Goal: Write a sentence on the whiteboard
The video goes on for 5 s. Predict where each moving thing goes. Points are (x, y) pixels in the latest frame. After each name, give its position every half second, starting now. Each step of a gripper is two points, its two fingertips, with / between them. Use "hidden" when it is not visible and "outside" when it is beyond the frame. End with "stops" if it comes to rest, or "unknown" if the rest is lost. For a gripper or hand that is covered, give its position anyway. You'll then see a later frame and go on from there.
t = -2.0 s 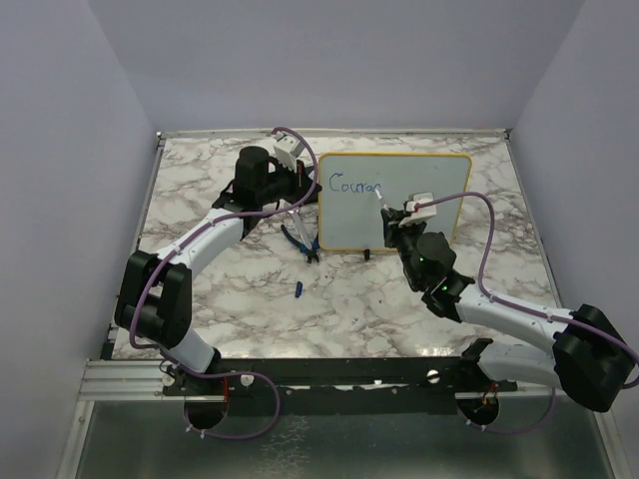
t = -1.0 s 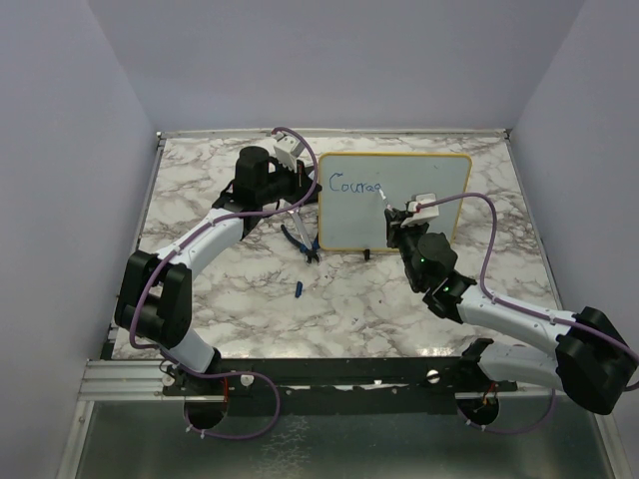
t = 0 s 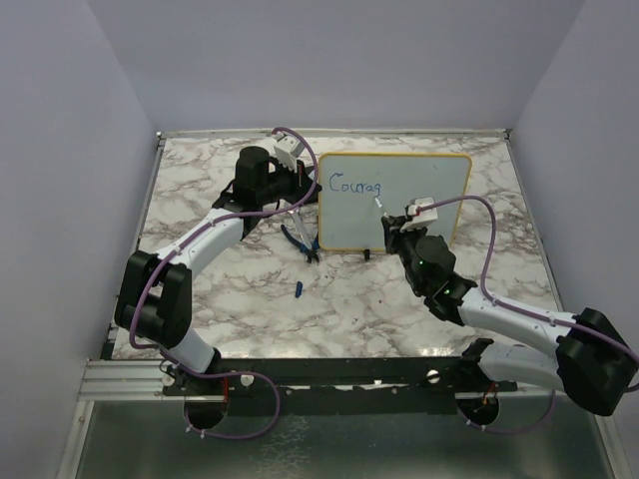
white marker pen: (384, 213) (394, 207) (393, 206) (392, 205) (396, 204) (396, 202) (393, 201) (390, 201) (389, 207) (393, 207) (397, 208)
robot's right gripper: (387, 216)/(389, 216) (397, 211)/(398, 211) (396, 210)/(397, 210) (394, 208)/(395, 208) (399, 207)/(400, 207) (398, 205)/(400, 205) (395, 203)/(397, 203) (392, 205)/(394, 205) (393, 211)/(395, 210) (397, 210)/(399, 210) (400, 211)/(402, 211)

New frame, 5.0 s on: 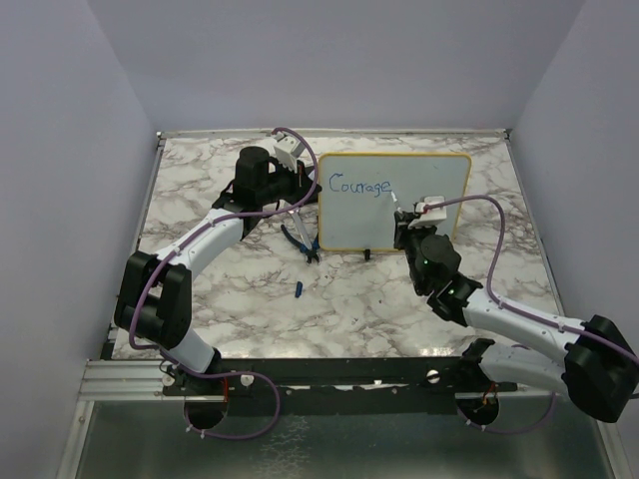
white marker pen: (397, 208) (407, 211) (419, 205) (415, 205) (413, 208) (413, 209) (414, 206) (415, 207) (416, 209) (418, 206) (424, 202)
robot's right gripper: (400, 211)/(402, 211) (409, 214)/(411, 214) (421, 209)/(423, 209) (415, 210)/(416, 210) (415, 212)/(416, 212) (417, 214)/(418, 214) (417, 209)/(419, 209) (417, 210)/(419, 209) (419, 213)/(420, 213) (420, 210)/(422, 210) (423, 207)/(425, 207)

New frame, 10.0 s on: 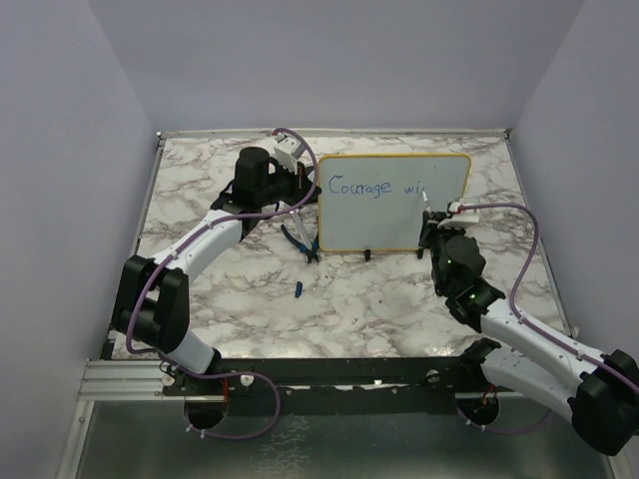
white marker pen: (427, 206) (427, 206) (427, 205) (430, 202) (431, 202) (431, 203) (433, 205) (440, 205) stops
robot's right gripper: (429, 211)/(431, 211) (429, 215)/(430, 215) (430, 207)/(431, 208) (431, 207)/(433, 207) (433, 207)/(435, 207) (432, 208)/(434, 209) (433, 210)/(435, 210) (438, 209)/(439, 209) stops

